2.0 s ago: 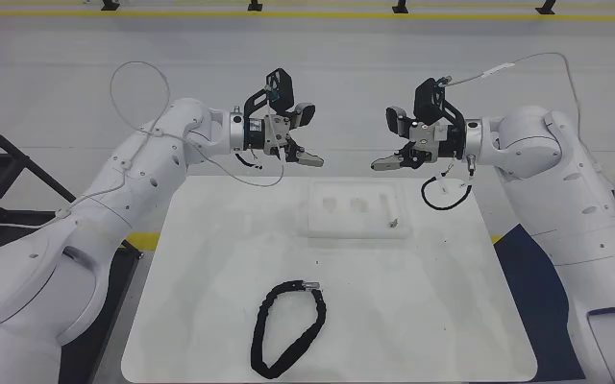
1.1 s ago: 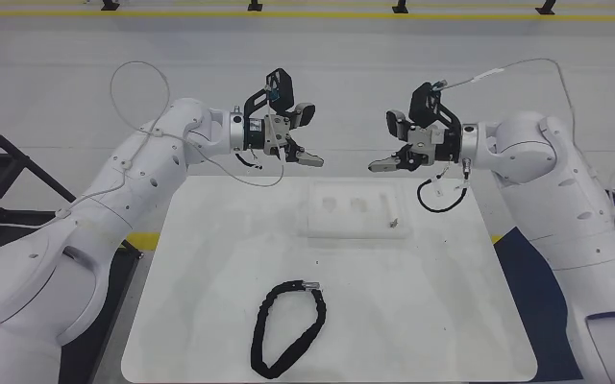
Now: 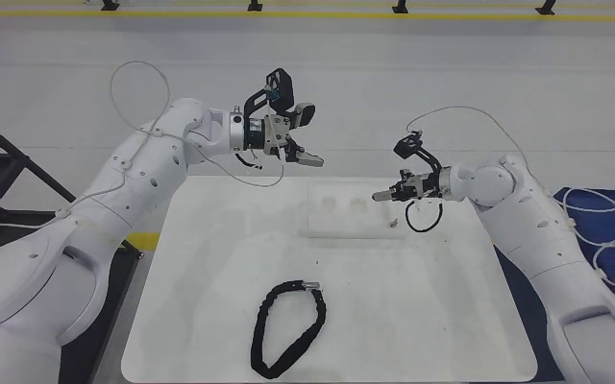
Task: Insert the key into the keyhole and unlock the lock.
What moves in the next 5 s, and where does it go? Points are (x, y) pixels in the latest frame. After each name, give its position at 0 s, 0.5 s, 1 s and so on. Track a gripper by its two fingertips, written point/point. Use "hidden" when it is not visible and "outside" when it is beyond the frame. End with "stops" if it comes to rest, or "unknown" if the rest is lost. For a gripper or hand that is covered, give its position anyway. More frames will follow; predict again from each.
small metal key: (393, 224) (393, 224) (393, 224) (393, 224) (393, 224) (393, 224) (393, 224) (393, 224) (391, 222) (388, 216) (383, 209)
robot's right gripper: (372, 198)/(398, 180) (371, 205)/(404, 201) (367, 212)/(403, 217) (366, 214)/(401, 220) (364, 214)/(403, 219) (362, 218)/(405, 220) (377, 225)/(398, 226) (383, 226)/(397, 227) (390, 226)/(391, 226) (391, 220)/(392, 220) (385, 213)/(386, 213)

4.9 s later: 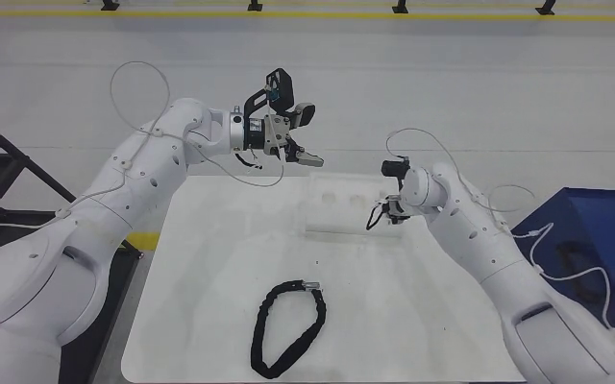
small metal key: (384, 210) (380, 204) (381, 188) (398, 188) stops
robot's left gripper: (313, 111)/(323, 166) (313, 111)/(323, 166) (313, 111)/(323, 166) (313, 111)/(323, 166) (313, 111)/(323, 166) (310, 125)/(319, 178) (302, 172)/(306, 224) (305, 224)/(300, 274) (308, 241)/(302, 291) (311, 246)/(304, 298) (312, 262)/(299, 314)
robot's right gripper: (387, 215)/(388, 215) (379, 205)/(379, 205) (382, 189)/(382, 189) (399, 189)/(399, 189) stops

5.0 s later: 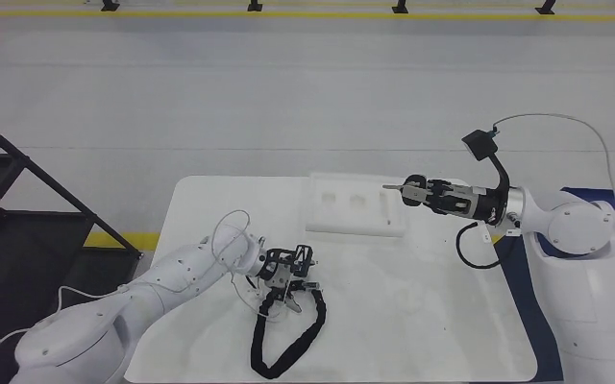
small metal key: (398, 188) (398, 188) (398, 188) (398, 188) (383, 204) (371, 220) (370, 217) (374, 215) (368, 227) (363, 234) (362, 233)
black sleeved chain lock: (288, 327) (288, 327) (288, 329) (289, 322) (307, 285) (319, 242) (323, 250) (324, 246) (330, 247) stops
robot's left gripper: (312, 262)/(299, 314) (314, 267)/(297, 317) (311, 291)/(309, 296) (319, 277)/(319, 279) (323, 247)/(322, 249) (333, 227)/(333, 229) (337, 218)/(337, 220) (337, 216)/(337, 218) (348, 219)/(349, 221) (349, 220)/(349, 222) (347, 225)/(347, 227)
robot's right gripper: (399, 190)/(399, 189) (399, 190)/(399, 189) (399, 190)/(399, 189) (399, 190)/(399, 189) (384, 206)/(384, 205) (371, 220)/(371, 220) (370, 218)/(370, 218) (374, 219)/(374, 219) (366, 231)/(366, 231) (363, 232)/(364, 231) (361, 233)/(362, 233)

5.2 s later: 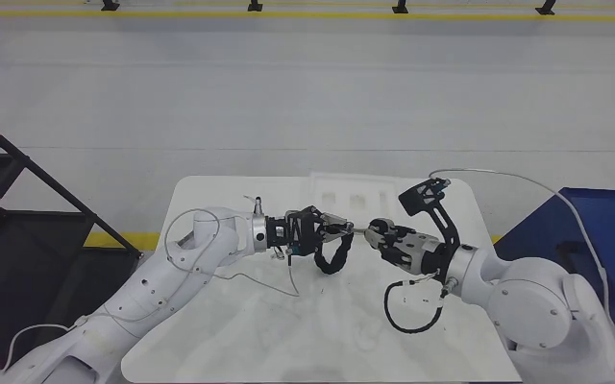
black sleeved chain lock: (333, 248) (334, 249) (334, 250) (335, 250) (336, 251) (337, 252) (332, 252) (327, 250) (325, 254) (323, 258) (323, 260)
robot's left gripper: (348, 225)/(348, 227) (349, 225)/(349, 227) (349, 225)/(349, 227) (350, 225)/(350, 227) (351, 226)/(351, 228) (353, 227)/(353, 229) (352, 229)/(352, 231) (339, 224)/(339, 226) (342, 231)/(342, 233) (339, 234)/(339, 236) (343, 238)/(343, 240)
robot's right gripper: (363, 232)/(364, 231) (364, 229)/(364, 229) (363, 228)/(363, 228) (362, 228)/(363, 228) (361, 229)/(361, 229) (358, 229)/(359, 228) (349, 229)/(367, 221) (344, 274)/(381, 228) (351, 292)/(376, 232) (354, 282)/(382, 221) (341, 298)/(360, 229)

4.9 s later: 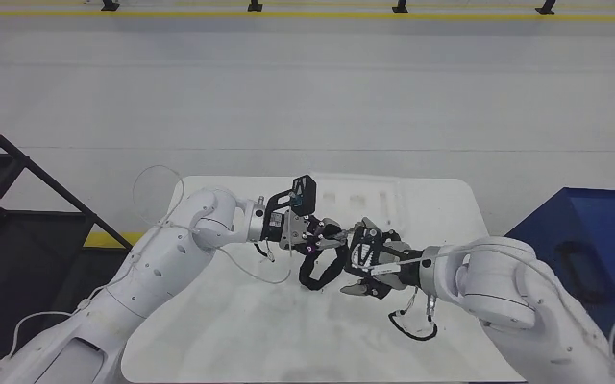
small metal key: (357, 230) (356, 231) (353, 235) (355, 244) (356, 250) (357, 251) (357, 251) (350, 254) (345, 273) (344, 293) (346, 301)
black sleeved chain lock: (323, 260) (322, 260) (321, 262) (322, 265) (322, 267) (324, 268) (338, 282) (334, 288) (330, 296) (329, 302) (329, 304)
robot's left gripper: (342, 238)/(342, 240) (341, 237)/(341, 239) (339, 241)/(339, 243) (336, 246)/(336, 248) (339, 251)/(339, 253) (340, 253)/(340, 255) (341, 252)/(340, 254) (331, 252)/(331, 254) (329, 275)/(329, 277) (331, 273)/(331, 297) (333, 217)/(334, 268)
robot's right gripper: (343, 296)/(362, 226) (344, 293)/(364, 224) (358, 295)/(368, 222) (361, 300)/(361, 227) (356, 276)/(355, 235) (351, 252)/(352, 251) (359, 249)/(359, 248) (360, 279)/(375, 217) (364, 274)/(382, 212) (365, 272)/(382, 211) (367, 263)/(381, 207)

